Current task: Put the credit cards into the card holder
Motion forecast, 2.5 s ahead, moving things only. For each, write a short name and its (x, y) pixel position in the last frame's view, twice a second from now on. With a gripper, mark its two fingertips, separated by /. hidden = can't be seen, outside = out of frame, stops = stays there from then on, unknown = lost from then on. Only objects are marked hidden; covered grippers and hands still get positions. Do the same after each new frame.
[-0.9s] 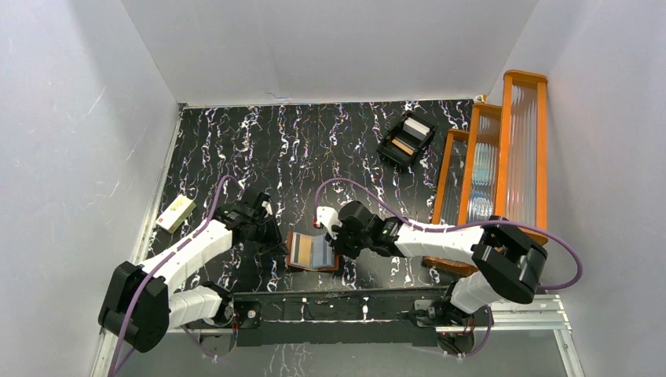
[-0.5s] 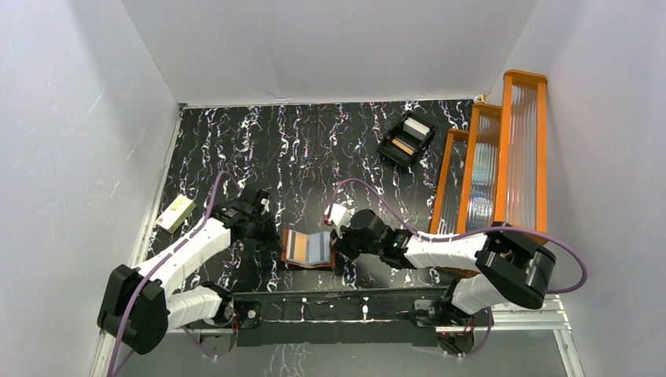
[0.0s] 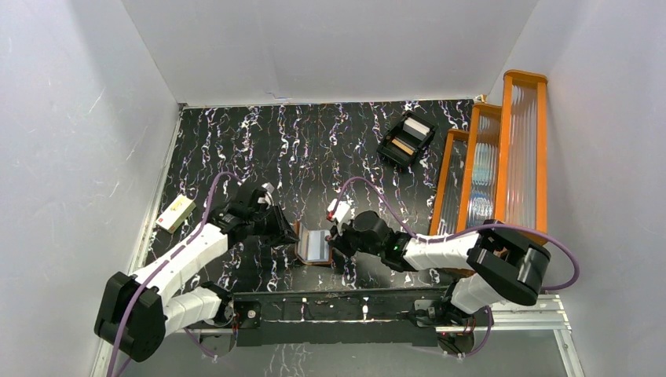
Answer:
robot's left gripper: (296, 240)/(298, 239) (311, 244)/(315, 241) (310, 249)/(317, 246) (307, 250)/(316, 246) (307, 250)/(316, 246) (311, 234)/(320, 231)

